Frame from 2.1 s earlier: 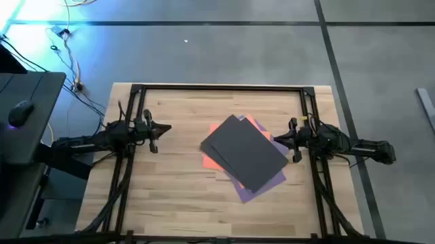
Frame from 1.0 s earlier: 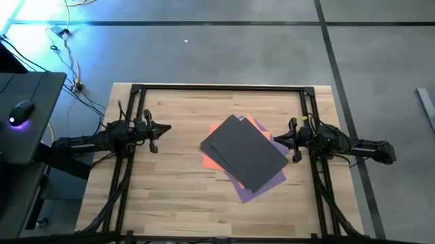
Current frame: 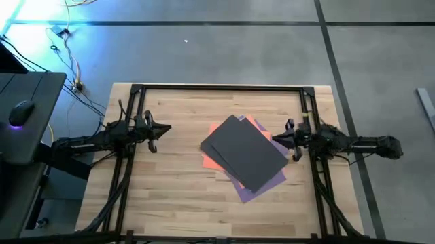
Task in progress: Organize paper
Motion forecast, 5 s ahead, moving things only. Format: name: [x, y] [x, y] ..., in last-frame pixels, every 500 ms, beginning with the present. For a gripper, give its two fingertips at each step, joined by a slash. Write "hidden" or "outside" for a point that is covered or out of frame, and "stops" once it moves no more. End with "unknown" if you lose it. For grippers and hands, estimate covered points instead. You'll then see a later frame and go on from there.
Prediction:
black paper sheet: [249, 154] [249, 154] [249, 154] [249, 154] [249, 154] [249, 154] [247, 147] [244, 141] [243, 147] [244, 147] [247, 143]
black paper sheet: [238, 150] [238, 150] [238, 150] [238, 150] [238, 150] [238, 150] [236, 144] [235, 138] [236, 144] [237, 143] [240, 140]
black paper sheet: [238, 151] [238, 151] [238, 151] [238, 151] [238, 151] [238, 151] [236, 145] [235, 138] [236, 144] [237, 144] [240, 141]
orange paper sheets: [239, 149] [239, 149] [239, 149] [239, 149] [239, 149] [239, 149] [237, 142] [236, 136] [235, 142] [236, 141] [238, 137]
purple paper sheets: [251, 159] [251, 159] [251, 159] [251, 159] [251, 159] [251, 159] [248, 152] [246, 145] [244, 151] [244, 150] [245, 146]
robot's left gripper: [171, 127]/[171, 127] [171, 126]/[171, 126] [171, 127]/[171, 127] [171, 126]/[171, 126] [170, 122]/[170, 122] [167, 116]/[167, 116] [162, 108]/[162, 108] [173, 119]/[173, 119] [192, 131]/[192, 131] [231, 139]/[231, 139] [236, 149]/[236, 149]
robot's right gripper: [271, 139]/[271, 139] [263, 136]/[263, 136] [263, 135]/[263, 135] [264, 129]/[264, 129] [263, 135]/[263, 135] [265, 178]/[262, 172] [256, 190]/[252, 183] [246, 175]/[245, 174] [238, 185]/[237, 184] [246, 184]/[243, 174] [244, 175]/[243, 169]

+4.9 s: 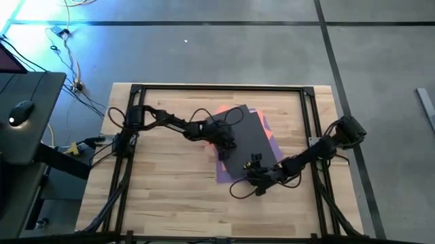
black paper sheet: [247, 143] [246, 144] [245, 146] [242, 149] [243, 145] [242, 146] [237, 149] [215, 154] [183, 161] [165, 160] [196, 133]
black paper sheet: [241, 140] [239, 141] [237, 144] [235, 147] [232, 145] [228, 146] stops
black paper sheet: [241, 140] [239, 142] [237, 144] [235, 148] [232, 146] [228, 147] stops
orange paper sheets: [238, 137] [238, 137] [236, 140] [233, 143] [228, 143] stops
purple paper sheets: [245, 146] [244, 146] [242, 148] [240, 152] stops
robot's left gripper: [235, 148]/[235, 148] [234, 152]/[234, 152] [234, 155]/[234, 155] [231, 156]/[231, 156] [223, 160]/[221, 164] [228, 159]/[226, 166] [228, 154]/[228, 154] [206, 120]/[206, 120] [178, 142]/[178, 142] [161, 123]/[161, 123] [177, 148]/[177, 148]
robot's right gripper: [244, 176]/[243, 169] [244, 171]/[243, 170] [239, 176]/[239, 176] [239, 174]/[239, 174] [238, 170]/[238, 170] [236, 171]/[236, 171] [237, 169]/[238, 167] [251, 169]/[254, 159] [250, 170]/[252, 162] [249, 170]/[251, 162] [229, 172]/[229, 164]

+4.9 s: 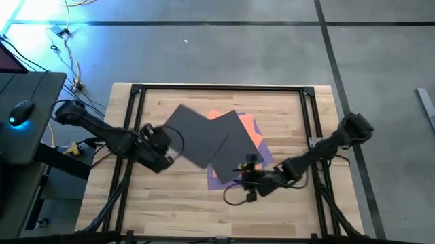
black paper sheet: [194, 136] [200, 124] [194, 127] [187, 130] [181, 132] [180, 132] [176, 126] [172, 121] [174, 125] [176, 130] [177, 133]
black paper sheet: [228, 146] [228, 146] [237, 145] [246, 144] [253, 143] stops
black paper sheet: [228, 147] [228, 147] [237, 146] [246, 145] [253, 143] stops
orange paper sheets: [228, 143] [228, 143] [233, 142] [239, 140] [244, 139] stops
purple paper sheets: [237, 151] [237, 151] [244, 149] [250, 148] [255, 146] stops
robot's left gripper: [171, 144]/[171, 144] [195, 140]/[195, 140] [190, 141]/[190, 141] [169, 144]/[169, 144] [171, 150]/[171, 150] [179, 146]/[179, 146] [175, 138]/[175, 138] [174, 137]/[174, 137] [176, 145]/[176, 145] [178, 146]/[178, 146] [184, 148]/[184, 148]
robot's right gripper: [232, 178]/[232, 171] [228, 158]/[229, 151] [236, 163]/[237, 159] [244, 169]/[245, 166] [260, 158]/[262, 154] [257, 158]/[260, 154] [255, 159]/[257, 155] [255, 160]/[257, 157] [255, 161]/[257, 157] [255, 161]/[257, 157] [268, 181]/[267, 173]

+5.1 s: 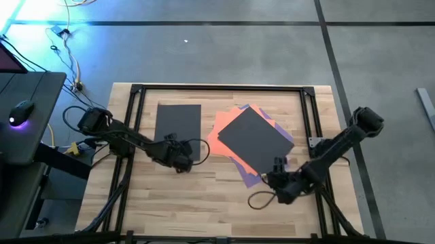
black paper sheet: [256, 141] [256, 141] [256, 141] [256, 141] [254, 140] [242, 145] [236, 148] [235, 149] [227, 145] [214, 130] [203, 112]
robot's left gripper: [183, 150]/[183, 150] [181, 152]/[181, 152] [193, 155]/[193, 155] [202, 156]/[202, 156] [212, 159]/[212, 159] [229, 167]/[228, 172] [232, 158]/[232, 167] [233, 164]/[233, 164] [227, 153]/[227, 153] [224, 160]/[224, 160] [207, 160]/[207, 160]
robot's right gripper: [269, 185]/[268, 175] [267, 184]/[266, 175] [264, 180]/[263, 173] [264, 177]/[264, 176] [262, 169]/[262, 169] [251, 169]/[251, 169] [251, 171]/[251, 171] [250, 169]/[250, 169] [254, 172]/[256, 162] [260, 166]/[262, 157] [240, 154]/[241, 145]

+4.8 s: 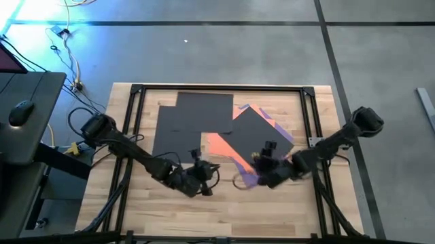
black paper sheet: [203, 112] [203, 112] [205, 113] [207, 114] [197, 120] [177, 120] [172, 117] [202, 117] [195, 119] [188, 122] [185, 124]
robot's left gripper: [219, 165]/[219, 165] [197, 159]/[197, 159] [197, 162]/[197, 162] [197, 163]/[197, 163] [195, 163]/[195, 163] [189, 159]/[189, 159] [181, 167]/[181, 167] stops
robot's right gripper: [250, 162]/[251, 153] [231, 142]/[230, 134] [227, 135]/[227, 128] [229, 135]/[229, 135] [209, 139]/[209, 139] [173, 142]/[173, 142] [182, 129]/[182, 129] [196, 138]/[196, 138] [185, 142]/[185, 142] [191, 143]/[191, 143] [179, 151]/[179, 151]

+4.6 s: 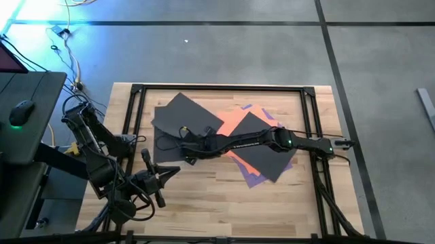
black paper sheet: [187, 122] [184, 124] [182, 126] [180, 127] [183, 123] [183, 123] [183, 123] [182, 123] [180, 127] [179, 130] [179, 131]
orange paper sheets: [248, 137] [248, 137] [248, 137] [248, 137] [248, 137] [247, 137] [247, 138] [248, 139] [247, 144] [245, 149] [243, 151]
purple paper sheets: [259, 144] [259, 144] [259, 144] [259, 144] [259, 144] [259, 144] [259, 144] [259, 145] [259, 149] [258, 152] [258, 153]
robot's left gripper: [180, 168]/[180, 168] [180, 169]/[180, 169] [180, 169]/[180, 169] [180, 169]/[180, 169] [180, 169]/[180, 169] [177, 171]/[177, 171] [167, 158]/[167, 158] [158, 164]/[158, 164] [159, 162]/[159, 162] [159, 161]/[159, 161] [154, 158]/[154, 158]
robot's right gripper: [195, 141]/[195, 141] [177, 150]/[177, 150] [176, 146]/[176, 146] [171, 151]/[171, 151] [170, 150]/[172, 148] [197, 129]/[200, 125] [221, 112]/[223, 110] [218, 124]/[219, 123] [214, 137]/[214, 136] [209, 151]/[209, 150] [208, 142]/[209, 141]

